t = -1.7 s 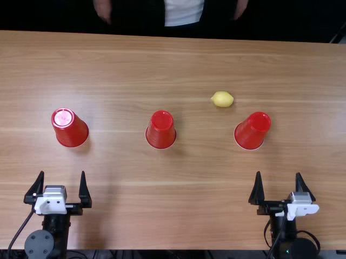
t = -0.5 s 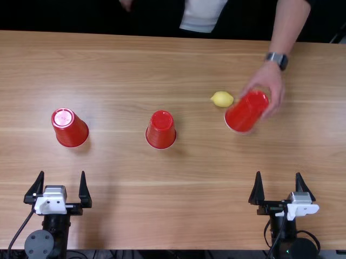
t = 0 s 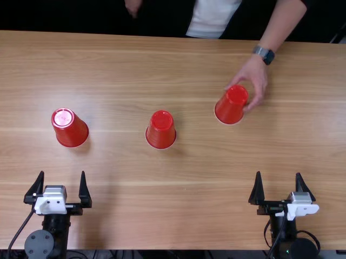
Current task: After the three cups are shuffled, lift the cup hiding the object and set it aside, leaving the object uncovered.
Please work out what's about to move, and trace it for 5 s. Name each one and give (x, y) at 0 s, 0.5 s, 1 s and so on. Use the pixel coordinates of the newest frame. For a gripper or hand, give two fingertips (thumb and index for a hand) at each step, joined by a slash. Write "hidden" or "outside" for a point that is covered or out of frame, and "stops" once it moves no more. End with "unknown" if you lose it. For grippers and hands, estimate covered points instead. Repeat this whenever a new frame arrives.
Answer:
red plastic cup: (70, 128) (70, 128) (70, 128) (70, 128) (70, 128) (70, 128) (70, 128) (73, 128) (110, 126) (148, 125) (168, 128)
red plastic cup: (161, 130) (161, 130) (161, 130) (161, 130) (182, 148) (227, 139) (243, 130) stops
red plastic cup: (231, 105) (243, 123) (249, 132) (249, 132) (234, 126) (183, 125) (162, 128) (161, 129) (131, 128) (100, 127) (79, 126)
hand on the left: (136, 16)/(132, 15) (128, 19)/(124, 17) (124, 24)/(120, 26) (140, 48)/(136, 64) (164, 110)/(173, 129) (209, 119)/(223, 133) (193, 85)/(200, 96) (143, 49)/(145, 56) (145, 69)/(152, 79) (147, 90)/(159, 101) (147, 104)/(160, 117)
hand on the right: (226, 89)/(244, 111) (237, 93)/(262, 112) (237, 59)/(247, 68) (244, 54)/(248, 67) (236, 85)/(241, 106) (184, 96)/(181, 114) (194, 78)/(192, 94) (233, 52)/(234, 66) (177, 66)/(175, 85) (120, 81)/(115, 103) (84, 86)/(75, 111)

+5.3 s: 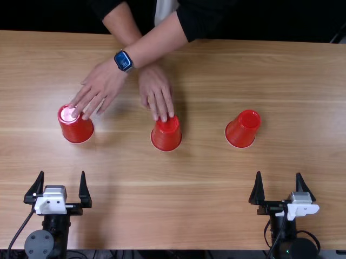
hand on the left: (145, 107)/(156, 120) (110, 9)/(106, 16) (105, 16)/(101, 21) (115, 9)/(107, 12) (126, 6)/(118, 8) (129, 12)/(122, 14) (128, 14)/(121, 16) stops
hand on the right: (82, 83)/(70, 107) (199, 38)/(204, 42) (232, 10)/(235, 9) (238, 30)/(240, 31) (242, 34)/(241, 36) (243, 33)/(242, 37) (242, 34)/(241, 38) (243, 36)/(245, 39) (243, 36)/(244, 38) (242, 35)/(242, 38) (242, 35)/(241, 38)
robot's left gripper: (45, 171)/(83, 171) (45, 171)/(83, 171) (45, 171)/(83, 171) (44, 173)/(83, 173) (27, 163)/(72, 163) (16, 153)/(64, 152) (23, 148)/(68, 148) (30, 147)/(73, 147) (39, 122)/(79, 122) (49, 113)/(85, 111) (52, 112)/(87, 111)
robot's right gripper: (259, 171)/(297, 172) (259, 171)/(297, 172) (260, 171)/(298, 172) (268, 169)/(309, 171) (276, 158)/(319, 159) (281, 151)/(326, 151) (259, 157)/(299, 154) (256, 150)/(296, 148) (256, 148)/(295, 146) (254, 151)/(292, 149) (253, 152)/(291, 150)

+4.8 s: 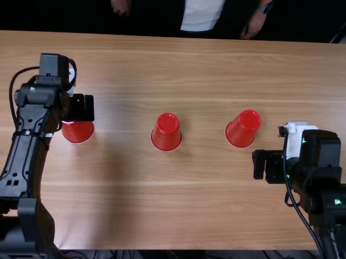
red plastic cup: (76, 124) (76, 124) (76, 124) (76, 125) (51, 120) (29, 120) (23, 140) (25, 149) stops
robot's left gripper: (51, 111)/(86, 109) (53, 115)/(88, 114) (57, 117)/(88, 116) (62, 118)/(83, 118) (52, 110)/(75, 109) (4, 115)/(28, 108) (4, 137)/(26, 129) (3, 145)/(33, 135) outside/(34, 135) (19, 128)/(61, 123) (43, 134)/(85, 135)
robot's right gripper: (253, 153)/(291, 151) (253, 152)/(291, 150) (253, 152)/(291, 150) (253, 152)/(291, 150) (252, 152)/(290, 150) (252, 152)/(289, 150) (251, 154)/(289, 151) (251, 153)/(289, 151) (251, 153)/(289, 151) (251, 154)/(288, 152) (252, 161)/(290, 158)

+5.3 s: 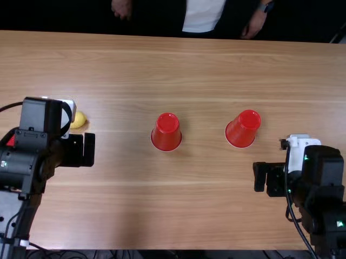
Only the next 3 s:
robot's left gripper: (47, 140)/(89, 142) (37, 172)/(78, 170) (37, 184)/(76, 179) (40, 179)/(78, 175) (51, 170)/(88, 172) stops
robot's right gripper: (254, 164)/(292, 161) (259, 175)/(299, 172) (260, 194)/(299, 193) (265, 192)/(305, 192) (266, 169)/(308, 171) (258, 170)/(297, 171) (258, 170)/(297, 171)

